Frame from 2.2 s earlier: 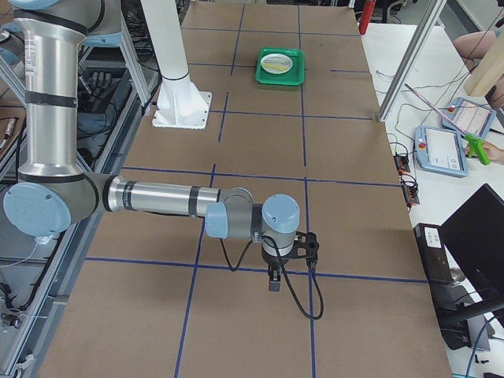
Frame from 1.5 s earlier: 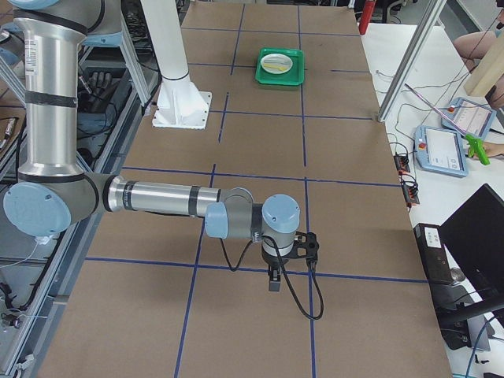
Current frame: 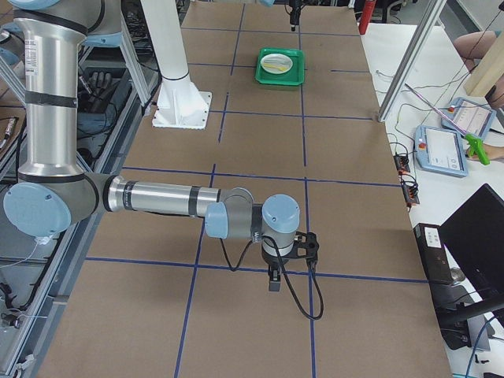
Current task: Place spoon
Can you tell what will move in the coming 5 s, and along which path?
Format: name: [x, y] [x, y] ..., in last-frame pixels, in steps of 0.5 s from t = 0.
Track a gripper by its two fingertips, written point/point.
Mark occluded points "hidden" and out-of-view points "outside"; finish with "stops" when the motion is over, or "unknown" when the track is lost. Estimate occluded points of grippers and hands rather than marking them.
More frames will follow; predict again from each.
robot's left gripper: [295, 29]/[291, 34] [290, 50]/[286, 57] [284, 59]/[280, 65] [280, 63]/[276, 69] [278, 65]/[274, 71] [276, 67]/[273, 72] [276, 68]/[273, 73] [275, 69]/[272, 72] [274, 70]/[273, 71] [274, 69]/[274, 70] [276, 76]/[277, 77]

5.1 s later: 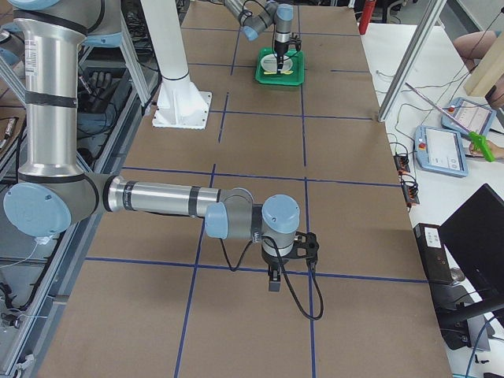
robot's left gripper: [277, 77]/[277, 78] [277, 79]/[278, 81] [278, 81]/[278, 83] [282, 75]/[281, 80] [299, 51]/[299, 55] [304, 12]/[302, 19] outside outside outside outside outside

